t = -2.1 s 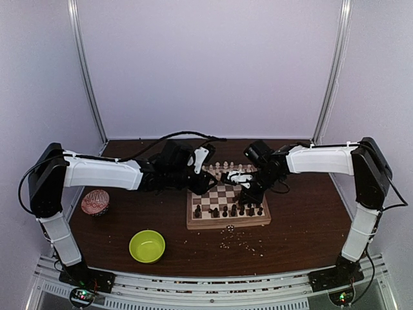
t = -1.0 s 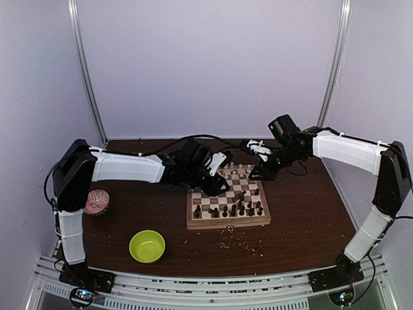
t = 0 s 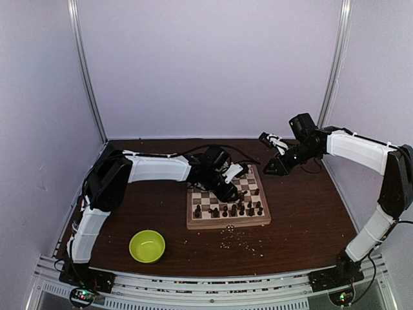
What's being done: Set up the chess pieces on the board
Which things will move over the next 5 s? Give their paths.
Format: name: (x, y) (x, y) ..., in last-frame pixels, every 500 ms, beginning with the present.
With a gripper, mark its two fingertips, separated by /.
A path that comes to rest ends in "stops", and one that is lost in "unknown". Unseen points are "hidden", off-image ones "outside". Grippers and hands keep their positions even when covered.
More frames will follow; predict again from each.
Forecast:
tall dark chess piece: (238, 196) (239, 196) (240, 194) (237, 180) (235, 172) (234, 176) (233, 174) (232, 174) (200, 176) (193, 170) (194, 170)
left gripper: (239, 196)/(235, 200) (238, 196)/(236, 199) (237, 194)/(235, 198) (232, 181)/(232, 185) (230, 174)/(230, 177) (228, 177)/(229, 181) (228, 176)/(229, 179) (228, 176)/(229, 179) (200, 176)/(201, 180) (195, 170)/(195, 174) (196, 170)/(196, 174)
right gripper: (263, 170)/(265, 174) (263, 170)/(265, 174) (263, 170)/(265, 174) (254, 165)/(256, 169) (245, 165)/(247, 170) (237, 165)/(240, 170) (236, 168)/(239, 174) (237, 171)/(239, 175) (233, 187)/(235, 191) (231, 199)/(234, 203) (231, 203)/(235, 207)

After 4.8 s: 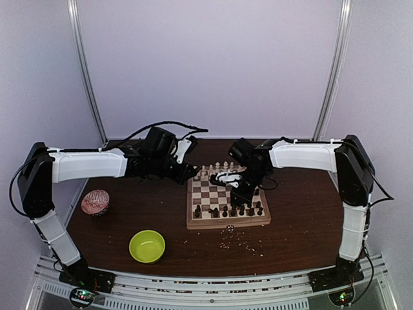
tall dark chess piece: (194, 170) (195, 170) (201, 173) (218, 174) (216, 176) (219, 168) (223, 160) (223, 161) (222, 164) (216, 182) (210, 199)
left gripper: (196, 170)/(196, 174) (196, 170)/(196, 174) (200, 173)/(200, 177) (215, 174)/(215, 178) (213, 176)/(213, 180) (216, 167)/(216, 171) (220, 158)/(220, 161) (222, 157)/(222, 160) (224, 160)/(223, 163) (218, 179)/(216, 182) (212, 197)/(209, 200)
right gripper: (232, 203)/(236, 207) (231, 203)/(235, 207) (228, 192)/(232, 195) (229, 180)/(232, 184) (220, 180)/(223, 184) (223, 173)/(226, 177) (228, 166)/(230, 170) (226, 165)/(228, 170) (227, 169)/(229, 172) (237, 173)/(239, 177) (246, 178)/(249, 181)

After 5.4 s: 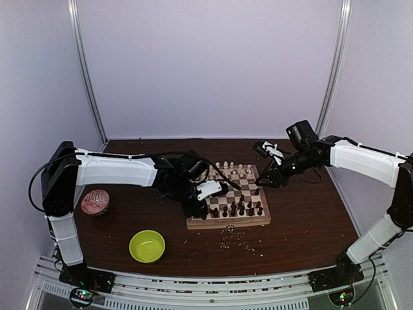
dark pawn: (212, 211) (212, 211) (212, 211) (212, 211) (212, 211) (212, 211) (212, 211) (214, 193) (220, 165) (225, 156) (226, 154)
left gripper: (206, 213)/(202, 216) (208, 212)/(204, 214) (210, 210)/(206, 213) (212, 209)/(208, 211) (213, 209)/(208, 212) (213, 209)/(209, 212) (213, 209)/(210, 211) (214, 192)/(211, 195) (220, 164)/(218, 167) (225, 155)/(224, 158) (226, 154)/(225, 158)
right gripper: (255, 181)/(257, 185) (256, 182)/(258, 186) (256, 182)/(259, 186) (257, 182)/(259, 186) (257, 182)/(259, 186) (257, 183)/(259, 187) (257, 181)/(259, 185) (256, 166)/(258, 169) (249, 150)/(250, 153) (230, 152)/(232, 155) (224, 151)/(227, 154)

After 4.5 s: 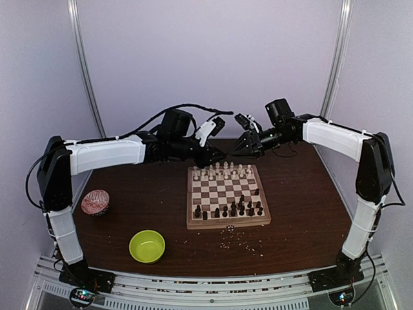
dark pawn: (226, 155) (226, 154) (226, 154) (212, 183) (206, 200) (206, 206) stops
dark pawn: (242, 198) (242, 198) (242, 198) (242, 198) (242, 198) (242, 198) (242, 198) (242, 198) (242, 198) (227, 194) (214, 203)
left gripper: (226, 154)/(225, 158) (226, 154)/(225, 158) (219, 154)/(217, 158) (187, 153)/(184, 157) (172, 154)/(170, 159) (171, 156)/(169, 160) (173, 156)/(170, 161) stops
right gripper: (228, 152)/(230, 155) (224, 150)/(227, 154) (227, 151)/(229, 154) (211, 182)/(214, 184) (204, 200)/(207, 201) (204, 205)/(208, 206) (215, 194)/(219, 196) (240, 194)/(244, 194) (240, 198)/(244, 198) (225, 194)/(229, 194) (212, 203)/(216, 204)

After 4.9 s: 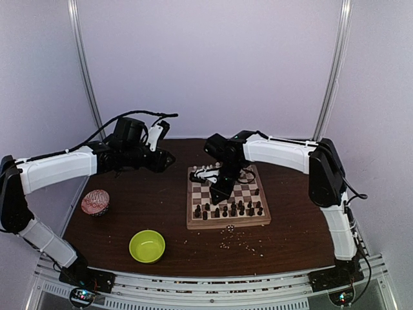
dark pawn: (257, 192) (257, 192) (257, 192) (257, 192) (257, 192) (257, 192) (244, 191) (232, 193) (224, 205) stops
left gripper: (176, 158)/(173, 162) (174, 159)/(172, 163) (174, 159)/(172, 163) (174, 159)/(172, 163) (176, 159)/(173, 163) (177, 158)/(175, 163) (177, 158)/(175, 163) (177, 159)/(175, 163) (176, 162)/(173, 166) (178, 170)/(176, 174) (182, 180)/(179, 185)
right gripper: (212, 203)/(216, 203) (213, 205)/(217, 206) (210, 206)/(215, 207) (211, 205)/(216, 206) (230, 199)/(234, 199) (253, 191)/(258, 191) (242, 191)/(246, 191) (230, 193)/(234, 194) (223, 204)/(226, 205) (222, 203)/(226, 203) (224, 200)/(229, 201)

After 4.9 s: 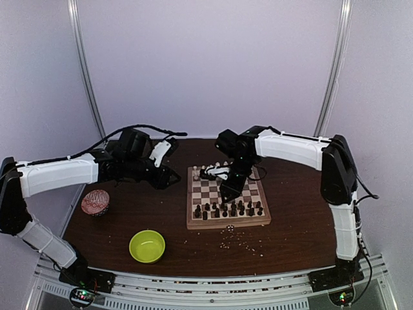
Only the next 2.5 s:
left gripper: (181, 177)/(177, 181) (192, 204)/(188, 208) (202, 222)/(197, 226) (206, 219)/(202, 223) (204, 208)/(200, 212) (197, 176)/(193, 181)
right gripper: (222, 201)/(226, 202) (242, 189)/(245, 191) (255, 181)/(258, 184) (256, 180)/(258, 183) (263, 168)/(270, 173) (283, 139)/(299, 149)

